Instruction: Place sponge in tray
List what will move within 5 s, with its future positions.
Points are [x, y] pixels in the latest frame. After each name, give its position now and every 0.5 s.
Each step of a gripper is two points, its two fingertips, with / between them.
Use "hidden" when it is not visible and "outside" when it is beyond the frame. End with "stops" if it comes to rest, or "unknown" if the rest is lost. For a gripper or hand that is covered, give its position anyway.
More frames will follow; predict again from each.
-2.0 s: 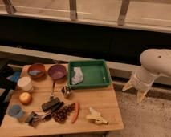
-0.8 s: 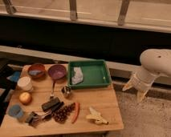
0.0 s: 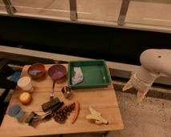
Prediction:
robot's right gripper: [125, 89]/[141, 102] [118, 82]/[134, 93] [103, 72]/[118, 82] [102, 71]/[118, 81] [86, 66]/[101, 74] [73, 61]/[88, 69] [71, 60]/[86, 68] [57, 58]/[72, 64] [42, 56]/[58, 62] [42, 56]/[57, 62] [36, 58]/[51, 64]

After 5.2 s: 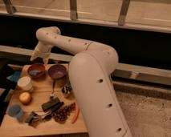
blue sponge: [35, 73] [35, 73] [35, 73] [35, 73] [35, 73] [35, 73] [35, 73] [35, 72] [35, 68] [40, 61] [55, 58]
robot's right gripper: [33, 59]/[48, 64] [28, 60]/[43, 65] [27, 61]/[41, 66] [24, 65]/[38, 69] [27, 67]/[41, 71] [27, 69]/[41, 73] [30, 70]/[36, 72] [33, 71]/[34, 71] [32, 67]/[33, 67] [35, 59]/[37, 59] [51, 56]/[52, 57]

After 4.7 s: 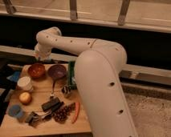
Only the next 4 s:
blue sponge: [44, 58] [62, 58] [75, 59] [77, 60] [87, 64] [92, 71] [96, 75] [98, 76] [97, 78]
robot's right gripper: [41, 57]/[42, 58] [58, 56]/[59, 57] [71, 57]/[72, 57] [73, 57]/[74, 58] [84, 61]/[85, 61] [90, 68]/[90, 69] [91, 69]/[95, 73] [91, 67]/[99, 77] [91, 67]/[99, 77]

